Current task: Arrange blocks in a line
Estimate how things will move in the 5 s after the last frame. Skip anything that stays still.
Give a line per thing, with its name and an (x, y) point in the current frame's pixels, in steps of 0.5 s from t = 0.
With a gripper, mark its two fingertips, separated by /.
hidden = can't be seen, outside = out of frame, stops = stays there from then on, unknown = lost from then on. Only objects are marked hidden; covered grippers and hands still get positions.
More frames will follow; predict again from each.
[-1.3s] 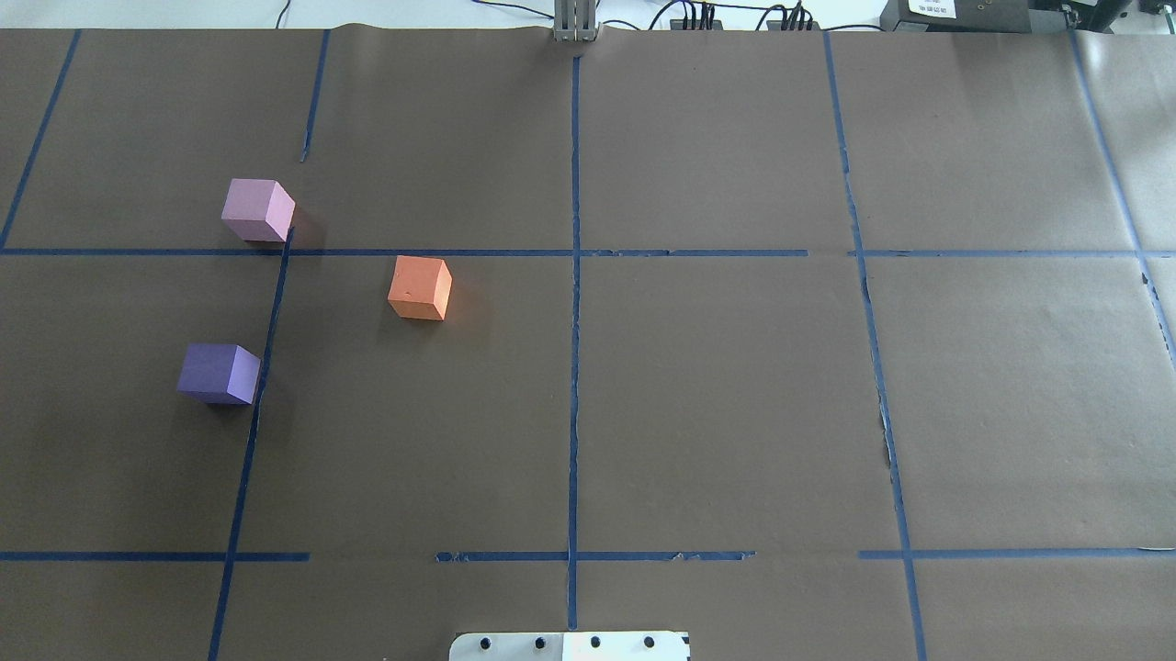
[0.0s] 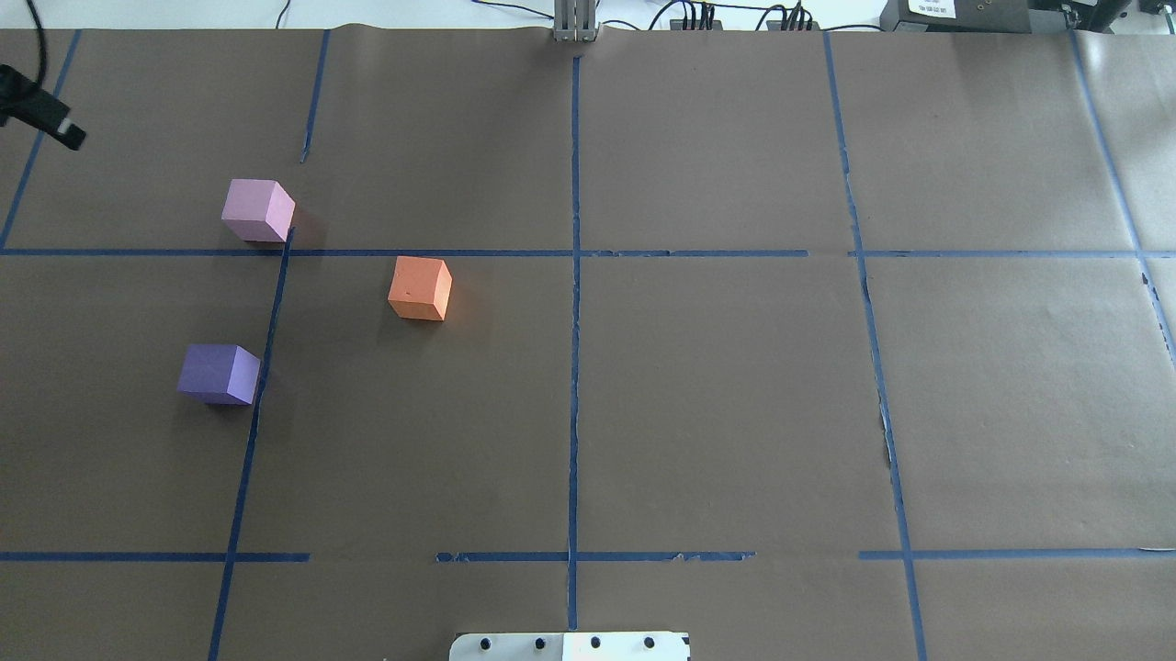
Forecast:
orange block: (419, 288) (419, 288) (419, 288) (419, 288) (350, 282) (281, 283) (239, 303) stops
robot's left gripper: (14, 124)/(79, 146) (278, 194)/(343, 204) (377, 254)/(442, 259) (390, 298)/(450, 303) (391, 293)/(430, 296) (253, 298)/(292, 301) (223, 319)/(260, 321) (194, 294)/(260, 297) (48, 184)/(119, 196) outside outside

